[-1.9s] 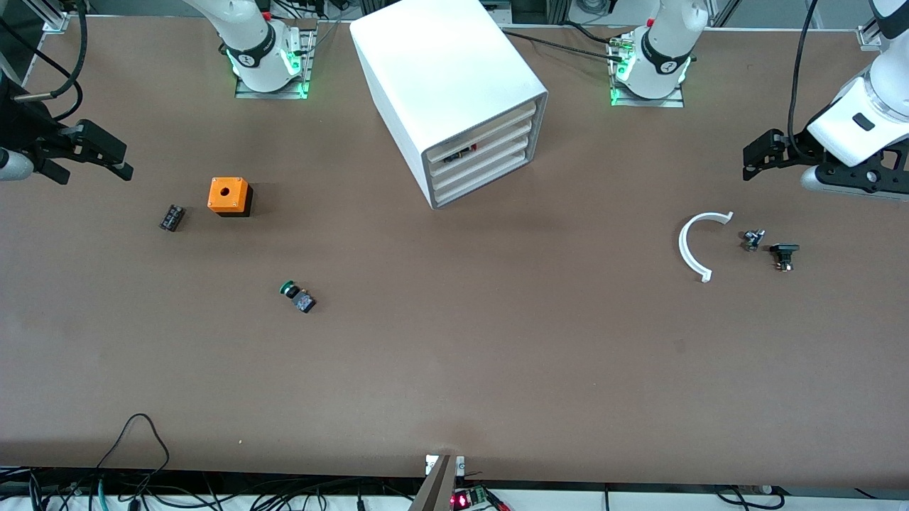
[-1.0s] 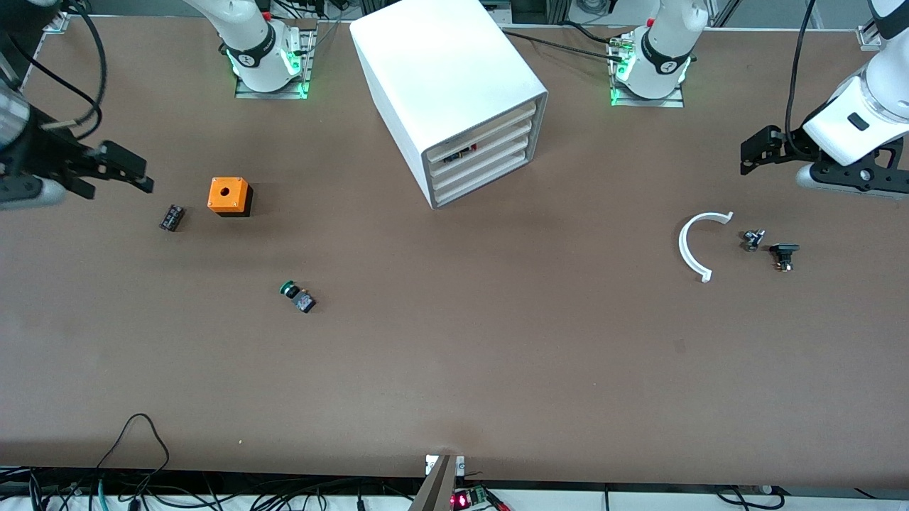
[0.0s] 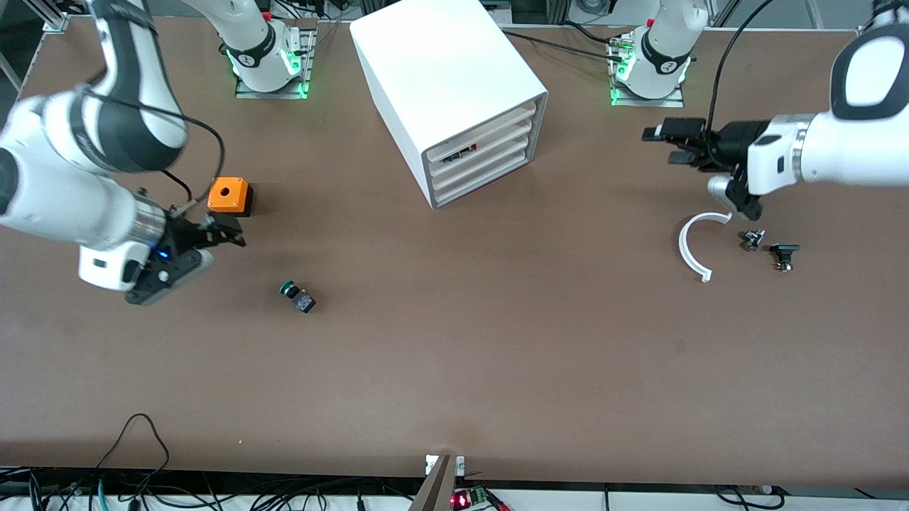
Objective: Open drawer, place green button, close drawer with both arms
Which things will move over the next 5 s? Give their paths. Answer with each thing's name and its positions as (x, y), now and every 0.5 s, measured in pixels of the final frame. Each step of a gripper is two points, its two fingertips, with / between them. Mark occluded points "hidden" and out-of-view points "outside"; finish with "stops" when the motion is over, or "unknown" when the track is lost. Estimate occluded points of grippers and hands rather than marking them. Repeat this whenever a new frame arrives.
green push button: (298, 297) (298, 297) (298, 297) hidden hidden hidden (324, 282) (341, 271) (370, 257) (408, 240) (462, 226)
white drawer: (457, 138) (457, 138) (457, 138) (457, 138) (457, 138) (460, 141) (464, 147) (478, 170) (494, 196) stops
robot's left gripper: (643, 136)/(666, 158) (581, 174)/(593, 195) (536, 185)/(541, 200) (508, 163)/(511, 177) (496, 152)/(497, 163) (491, 153)/(492, 157) (493, 160)/(494, 163) (516, 201)/(517, 204) (532, 229)/(534, 233) (559, 237)/(568, 251) (605, 236)/(631, 249)
robot's right gripper: (200, 269)/(241, 244) (241, 296)/(276, 269) (285, 315)/(317, 289) (285, 315)/(315, 291) (294, 310)/(309, 299) (299, 314)/(312, 303) (308, 318)/(323, 308) (335, 289)/(352, 284) (357, 260)/(376, 263) (392, 240)/(407, 252) (455, 221)/(465, 236)

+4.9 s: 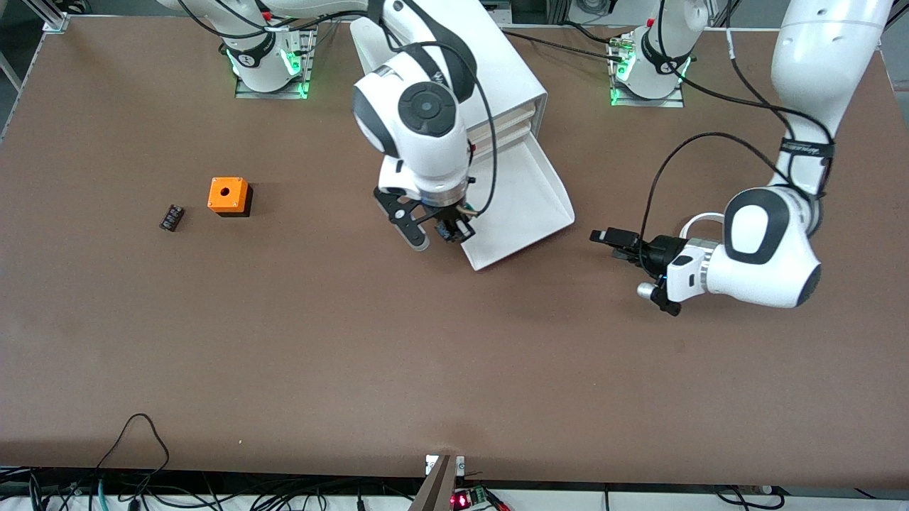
green push button: (453, 226) (485, 229) (491, 235) (496, 241) (497, 243) (497, 244) (497, 244) (497, 244) (486, 230) (476, 211) (466, 192)
white drawer: (497, 200) (497, 200) (497, 200) (497, 200) (497, 200) (497, 200) (497, 200) (497, 200) (486, 183) (476, 167) (467, 152)
robot's left gripper: (592, 235)/(612, 251) (638, 242)/(677, 252) (682, 255)/(731, 267) (688, 265)/(740, 270) (670, 280)/(719, 271) (607, 299)/(647, 284) (554, 298)/(589, 282) (520, 270)/(554, 257) (496, 242)/(530, 231) (481, 202)/(516, 194) (475, 191)/(511, 183)
robot's right gripper: (444, 223)/(455, 238) (472, 229)/(480, 243) (483, 236)/(490, 250) (483, 236)/(493, 254) (482, 234)/(500, 265) (458, 245)/(488, 272) (410, 266)/(450, 280) (336, 287)/(378, 292) (278, 298)/(319, 301) (234, 302)/(273, 304) (191, 292)/(231, 295)

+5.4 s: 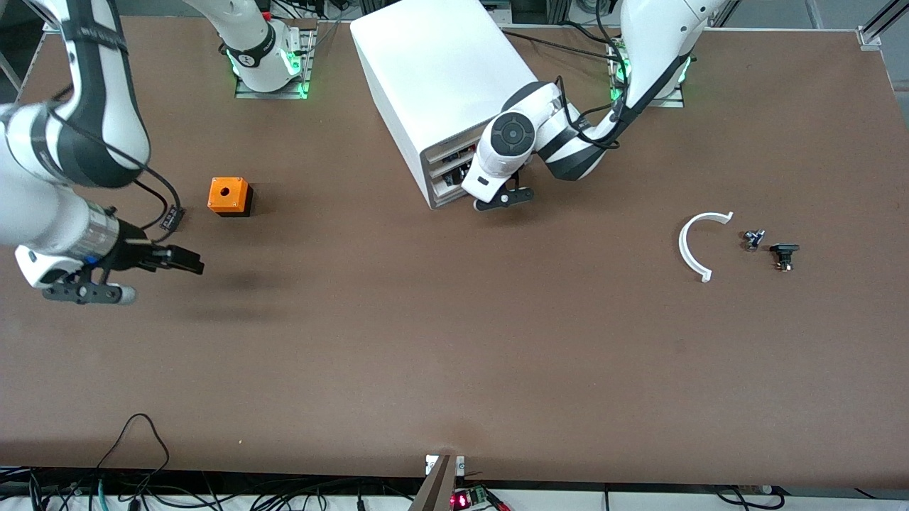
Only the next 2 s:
robot's left gripper: (467, 179)/(502, 171) (466, 178)/(501, 169) (487, 207)/(525, 197) (572, 238)/(619, 233) (689, 231)/(743, 239)
robot's right gripper: (157, 268)/(200, 271) (116, 214)/(165, 216) (93, 157)/(146, 156) (86, 128)/(145, 126) (73, 126)/(135, 125)

